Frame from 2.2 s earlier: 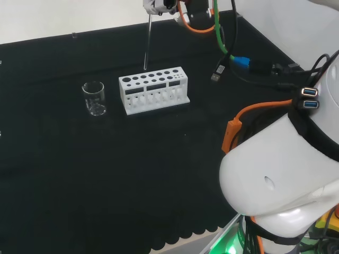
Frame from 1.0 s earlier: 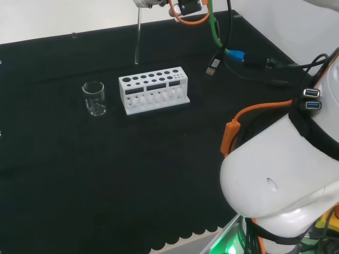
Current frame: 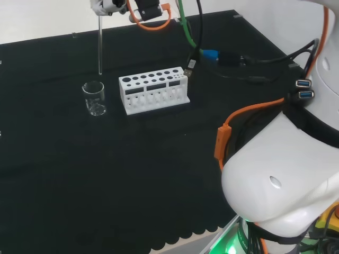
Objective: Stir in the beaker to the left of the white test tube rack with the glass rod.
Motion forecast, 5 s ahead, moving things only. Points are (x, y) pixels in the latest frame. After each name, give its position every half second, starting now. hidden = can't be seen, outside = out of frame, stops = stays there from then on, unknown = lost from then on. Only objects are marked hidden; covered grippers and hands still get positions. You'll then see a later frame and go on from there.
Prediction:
glass rod: (100, 40) (90, 43) (88, 45) (88, 57) (91, 63) (91, 69) (92, 74) (89, 73) (89, 71) (98, 74) (98, 76)
robot's hand: (101, 13) (90, 17) (88, 18) (86, 26) (90, 38) (95, 44) (95, 52) (85, 53) (88, 46) (98, 51) (99, 54)

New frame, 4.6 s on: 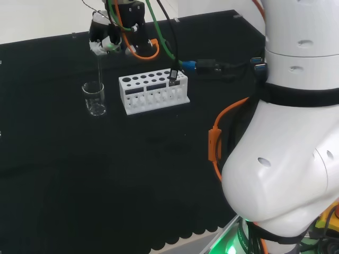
glass rod: (100, 75) (98, 76) (90, 75) (92, 74) (97, 74) (101, 75) (95, 78) (89, 81) (87, 76) (90, 71) (96, 73)
robot's hand: (99, 53) (98, 54) (90, 53) (89, 53) (95, 53) (104, 53) (97, 58) (86, 60) (84, 53) (90, 50) (95, 51)

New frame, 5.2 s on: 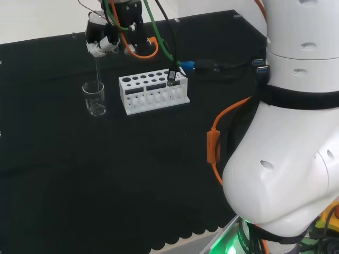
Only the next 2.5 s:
glass rod: (99, 76) (94, 81) (88, 79) (85, 76) (88, 75) (91, 74)
robot's hand: (97, 54) (95, 62) (86, 58) (83, 56) (86, 52) (89, 50)

